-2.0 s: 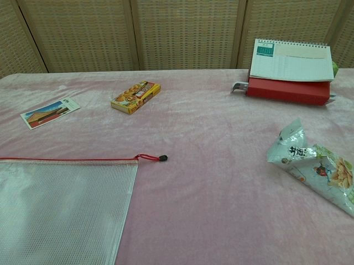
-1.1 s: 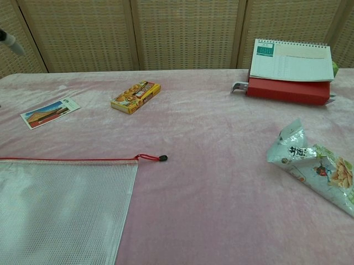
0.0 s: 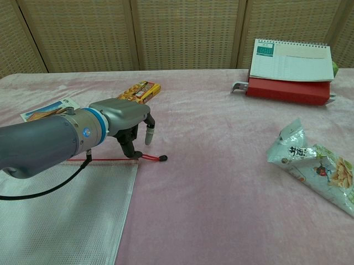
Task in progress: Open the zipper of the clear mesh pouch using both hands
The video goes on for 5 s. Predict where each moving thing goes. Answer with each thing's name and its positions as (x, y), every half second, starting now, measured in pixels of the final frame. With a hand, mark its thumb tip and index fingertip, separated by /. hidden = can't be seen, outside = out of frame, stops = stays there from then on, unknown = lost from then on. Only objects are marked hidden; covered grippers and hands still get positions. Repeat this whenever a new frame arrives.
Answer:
clear mesh pouch with red zipper: (51, 214) (51, 214) (51, 214) (51, 214) (53, 214) (68, 202) (89, 185) (113, 169) (137, 159) (150, 155) (157, 152)
left robot hand: (141, 154)/(148, 144) (146, 161)/(152, 153) (148, 162)/(152, 156) (149, 160)/(151, 157) (151, 155)/(153, 153) (149, 116)/(151, 114) (154, 79)/(156, 76) (172, 56)/(174, 52) (193, 42)/(195, 39) (205, 38)/(208, 35) (213, 35)/(214, 31)
right robot hand: outside outside outside outside outside outside (353, 116)/(340, 92) (324, 106)/(293, 91) (249, 98)/(232, 83) (213, 89)/(205, 77) (198, 89)/(198, 75)

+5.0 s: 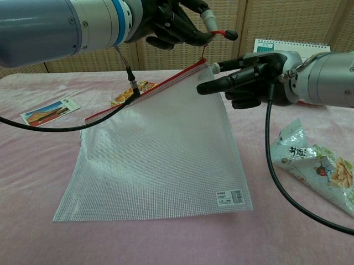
clear mesh pouch with red zipper: (157, 152) (160, 155) (161, 155) (172, 151) (192, 150) (206, 145) (223, 137) (227, 130) (228, 120) (225, 107) (220, 92)
left robot hand: (213, 35)/(214, 31) (217, 39)/(218, 35) (217, 38)/(218, 35) (196, 42)/(198, 38) (180, 46)/(182, 42) (181, 55)/(183, 51) (184, 60)/(186, 56) (178, 59)/(180, 55) (173, 58)/(174, 54) (159, 58)/(160, 54) (137, 60)/(139, 57)
right robot hand: (198, 89)/(198, 75) (198, 82)/(200, 72) (202, 78)/(202, 72) (203, 65)/(204, 60) (204, 55)/(205, 50) (203, 44)/(205, 40) (206, 33)/(208, 29) (209, 23)/(211, 20) (213, 11)/(215, 8) (223, 3)/(225, 0) (236, 0)/(239, 0)

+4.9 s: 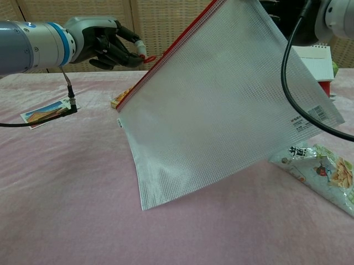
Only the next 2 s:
clear mesh pouch with red zipper: (221, 95) (216, 84) (226, 74) (237, 71) (242, 95)
left robot hand: (142, 60)/(144, 56) (122, 61)/(124, 57) (105, 63)/(107, 60) (105, 67)/(106, 59) (108, 68)/(110, 33)
right robot hand: (232, 0)/(235, 0) (248, 0)/(250, 0) (270, 0)/(272, 0) (284, 2)/(285, 1) (275, 14)/(274, 6)

